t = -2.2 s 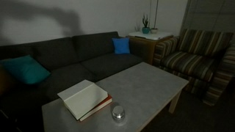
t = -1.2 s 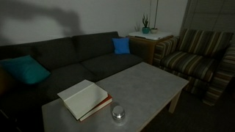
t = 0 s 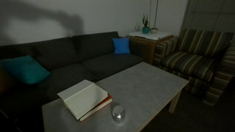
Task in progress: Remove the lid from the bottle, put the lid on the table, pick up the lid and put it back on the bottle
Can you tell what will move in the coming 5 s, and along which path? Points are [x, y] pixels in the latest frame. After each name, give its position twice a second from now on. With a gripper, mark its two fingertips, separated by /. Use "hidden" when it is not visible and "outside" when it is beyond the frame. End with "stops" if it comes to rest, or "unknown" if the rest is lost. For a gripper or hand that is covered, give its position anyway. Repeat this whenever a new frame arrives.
gripper: outside outside outside [73, 0]/[61, 2] [99, 59]/[79, 46] [106, 69]/[85, 56] [108, 69]/[90, 58] [110, 88]/[96, 78] [112, 90]/[98, 80] [119, 96]/[105, 87] [117, 105]/[104, 95]

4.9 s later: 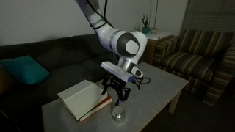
gripper: [117, 105]/[104, 95] [121, 104]/[108, 96] [122, 104]/[109, 97] [122, 104]/[109, 97] [121, 106]/[108, 100] [123, 108]/[110, 102] [124, 113]/[111, 108] [124, 113]/[111, 108] [122, 114]/[110, 108] [122, 115]/[111, 108] [122, 116]/[112, 107]

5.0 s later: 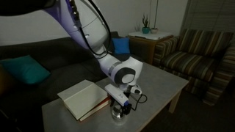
silver bottle lid: [118, 111] [118, 111] [118, 111] [118, 111] [118, 111] [118, 109] [116, 106] [111, 105] [103, 109] [100, 114] [103, 117]
gripper: [122, 116]/[112, 107] [121, 115]/[112, 106] [122, 113]/[113, 105] [123, 114]/[114, 107] [122, 114]/[115, 108] [122, 112]/[115, 106] [122, 108]/[115, 102] [116, 108]/[109, 102] [106, 113]/[99, 107] [103, 123]/[97, 116] [107, 127]/[102, 119]

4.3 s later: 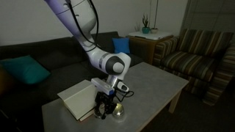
silver bottle lid: [99, 114] [102, 116] [105, 118] [105, 120] [104, 122] [104, 123] stops
gripper: [103, 118]/[97, 112] [106, 129]/[100, 121] [109, 124]/[105, 116] [109, 124]/[105, 115] [106, 127]/[103, 119] [106, 128]/[103, 119] [106, 128]/[103, 118] [109, 126]/[104, 115] [105, 126]/[101, 114] [102, 128]/[99, 116] [102, 129]/[99, 116]

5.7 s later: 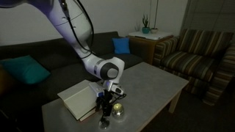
gripper: [103, 121]/[97, 112] outside/[99, 122] outside/[100, 122] outside/[100, 122] outside/[100, 122] outside/[101, 121] [111, 128]/[104, 118] [109, 128]/[102, 117] [109, 127]/[103, 119] [108, 126]/[103, 118] [107, 124]/[102, 117]

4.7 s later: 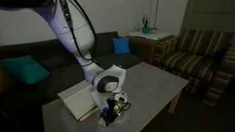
silver bottle lid: [103, 122] [102, 121] [104, 118] [110, 113] [112, 106] [111, 107] [111, 106] [112, 106] [117, 106] [121, 108] [124, 107]
gripper: [107, 124]/[103, 117] [107, 124]/[102, 117] [109, 120]/[105, 114] [114, 116]/[110, 109] [117, 109]/[112, 101] [115, 110]/[111, 102] [115, 110]/[111, 102] [117, 108]/[111, 101] [123, 109]/[116, 103] [126, 115]/[119, 107] [128, 111]/[122, 104]

